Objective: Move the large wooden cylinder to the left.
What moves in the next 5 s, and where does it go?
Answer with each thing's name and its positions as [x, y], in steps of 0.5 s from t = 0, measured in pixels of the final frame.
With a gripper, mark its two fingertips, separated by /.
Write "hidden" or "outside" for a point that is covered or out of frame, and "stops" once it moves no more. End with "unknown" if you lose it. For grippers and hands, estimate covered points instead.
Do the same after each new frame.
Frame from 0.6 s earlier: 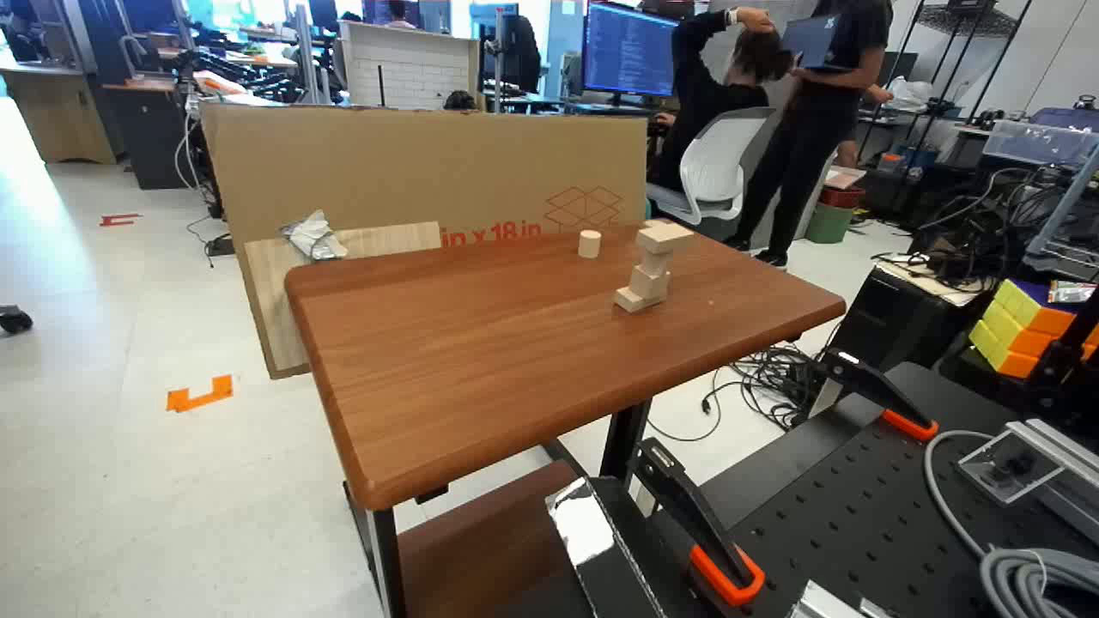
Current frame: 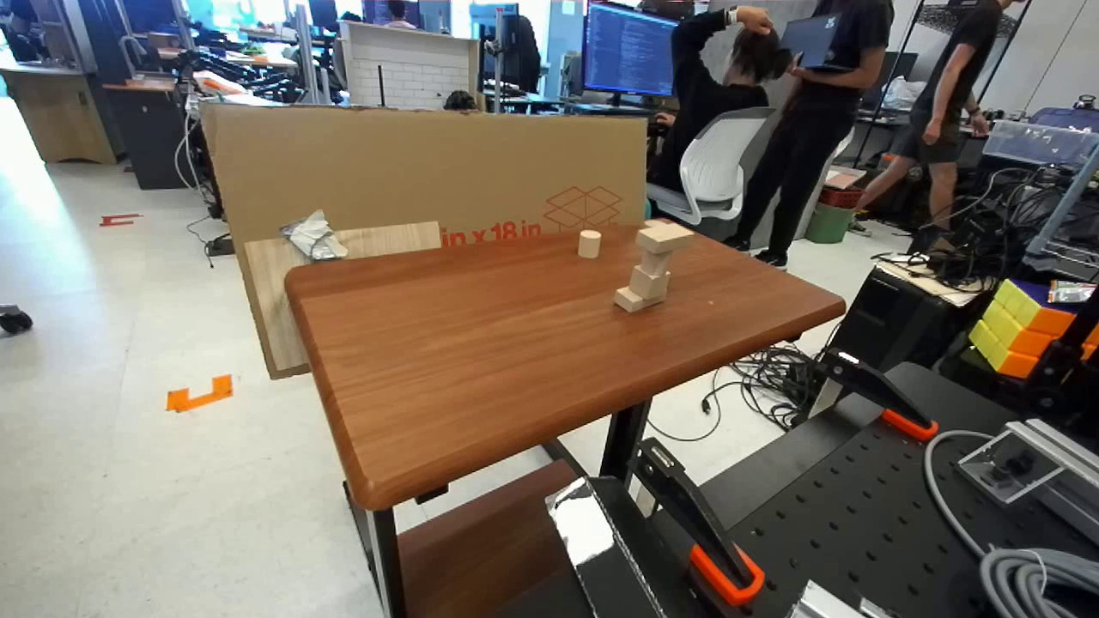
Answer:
gripper: outside outside outside outside [867, 108]/[811, 119] [770, 155]/[717, 162] [732, 189]/[683, 198] [709, 200]/[664, 210] [698, 224]/[655, 236] [678, 244]/[650, 253] [665, 232]/[649, 237]

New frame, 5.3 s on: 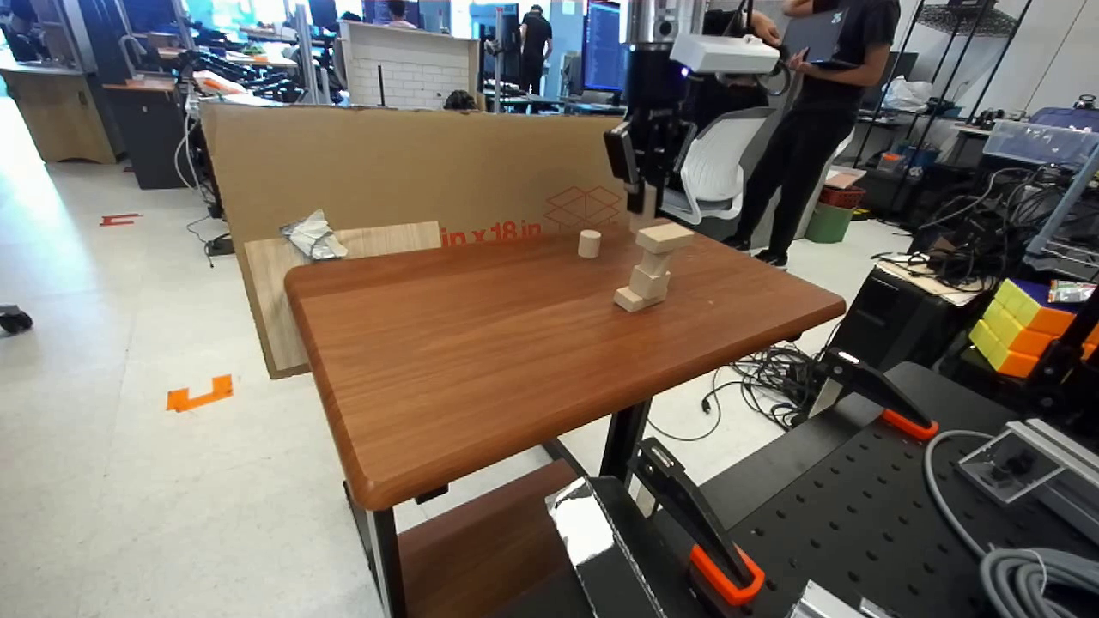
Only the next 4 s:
large wooden cylinder: [642, 208] [595, 204] [568, 246] [570, 266] [580, 275] [588, 284] [592, 294] stops
gripper: [653, 208]/[637, 213] [604, 198]/[587, 206] [576, 244]/[560, 255] [578, 262]/[562, 273] [585, 269]/[571, 282] [596, 275]/[583, 288] [602, 278]/[589, 290] [611, 263]/[580, 291] [606, 250]/[568, 282]

